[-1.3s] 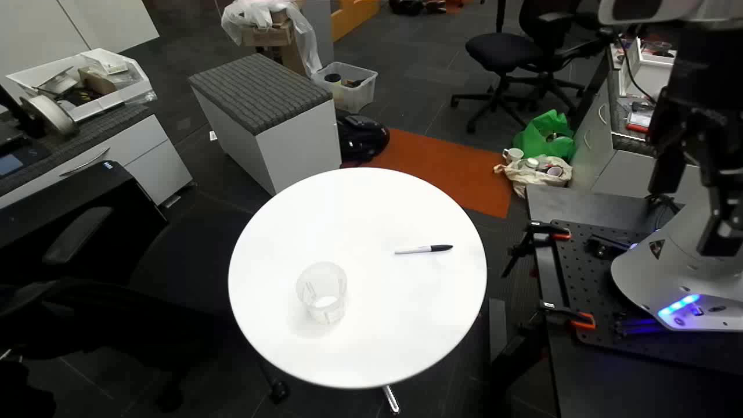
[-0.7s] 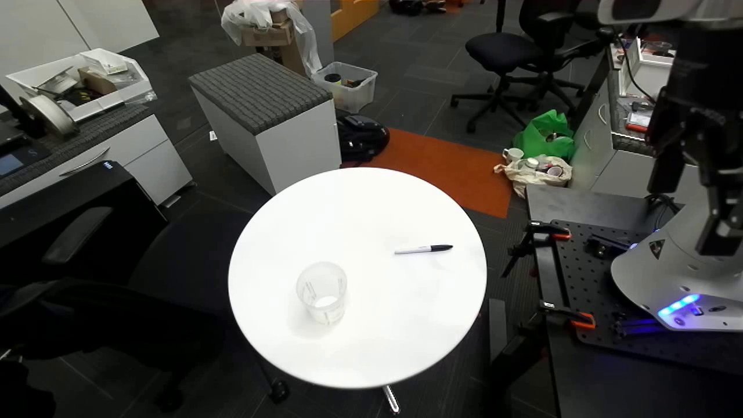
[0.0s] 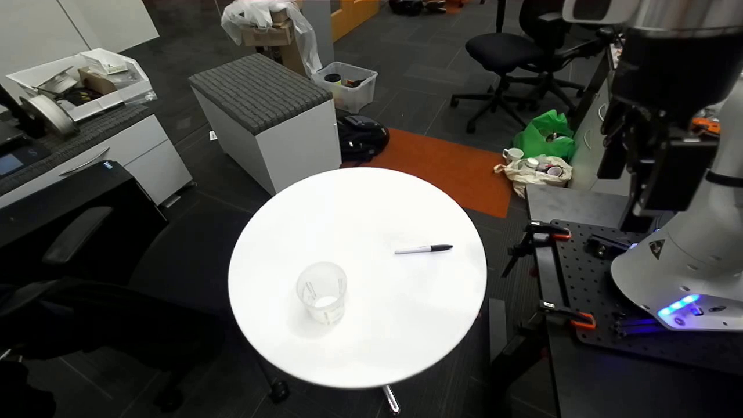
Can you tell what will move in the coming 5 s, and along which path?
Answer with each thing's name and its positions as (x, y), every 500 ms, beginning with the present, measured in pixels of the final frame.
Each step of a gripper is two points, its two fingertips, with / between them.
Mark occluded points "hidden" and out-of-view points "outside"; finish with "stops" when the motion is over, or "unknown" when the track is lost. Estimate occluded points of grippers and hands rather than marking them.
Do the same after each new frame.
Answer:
gripper: (605, 180)/(628, 228) (556, 175)/(564, 220) (528, 182)/(531, 223) (506, 193)/(504, 230) (489, 209)/(484, 244) (474, 216)/(466, 248) (469, 217)/(460, 248) (467, 216)/(461, 248) (454, 217)/(453, 251) (436, 223)/(435, 255) (428, 231)/(431, 263)

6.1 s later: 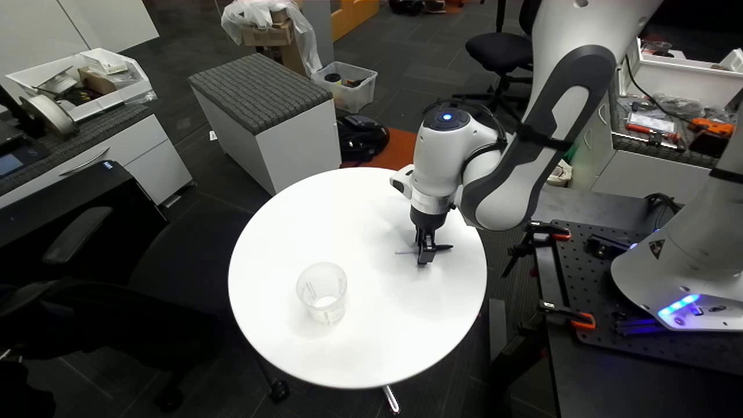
marker pen with black cap: (424, 250) (424, 249) (424, 246) (424, 239) (419, 230) (408, 219) (400, 208) hidden hidden hidden hidden
gripper: (419, 240)/(422, 261) (416, 246)/(417, 250) (417, 248)/(417, 252) (416, 239)/(416, 243) (411, 227)/(410, 231) (400, 215)/(398, 219) (391, 202)/(387, 207) (381, 200)/(377, 205) (366, 211)/(362, 216) (352, 212)/(347, 217) (335, 221)/(330, 226)

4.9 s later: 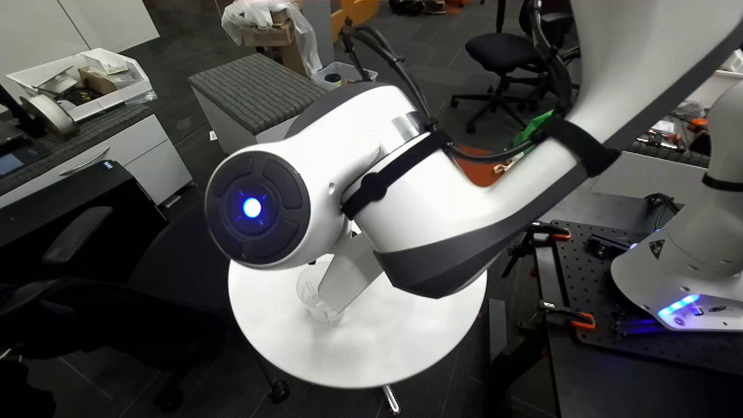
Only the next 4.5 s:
gripper: (339, 218)/(334, 223) (323, 229)/(318, 233) (305, 239)/(300, 244) (291, 250)/(285, 255) (294, 253)/(280, 266) (300, 243)/(266, 275) (311, 239)/(272, 271) (344, 210)/(303, 235) (375, 190)/(341, 212) (390, 192)/(364, 217)

